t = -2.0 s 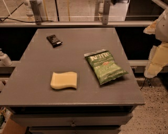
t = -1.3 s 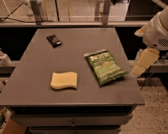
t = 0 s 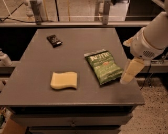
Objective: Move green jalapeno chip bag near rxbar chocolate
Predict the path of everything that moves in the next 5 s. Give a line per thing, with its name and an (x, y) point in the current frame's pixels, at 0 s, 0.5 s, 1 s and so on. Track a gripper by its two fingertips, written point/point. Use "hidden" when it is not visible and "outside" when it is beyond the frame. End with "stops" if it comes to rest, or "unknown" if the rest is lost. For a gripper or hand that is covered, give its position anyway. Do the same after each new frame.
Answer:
green jalapeno chip bag: (105, 67) (105, 67) (105, 67) (103, 65) (100, 63) (97, 59) (94, 56) (94, 50) (94, 42) (91, 36) (85, 34)
robot gripper with yellow fingers: (123, 82)/(123, 44) (121, 83)/(121, 47) (119, 84)/(119, 51) (116, 78)/(116, 57) (113, 71)/(113, 64) (108, 64)/(109, 59) (105, 57)/(106, 52) (105, 51)/(106, 47) (103, 41)/(104, 38) (99, 34)/(100, 31) (93, 32)/(93, 30)

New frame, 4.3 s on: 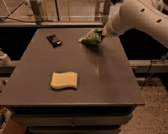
green jalapeno chip bag: (93, 37) (87, 35) (81, 34) (77, 34) (73, 35) (70, 37) (69, 38) (69, 39) (70, 39) stops
robot gripper with yellow fingers: (102, 34)/(102, 32) (95, 33)/(96, 30) (89, 33)/(90, 31) (83, 34)/(84, 32) (79, 37)/(80, 34) (76, 39)/(77, 36) (75, 41)/(77, 37) (77, 41)/(78, 38) (78, 42)/(79, 38) (77, 49)/(81, 34) (81, 51)/(87, 30)

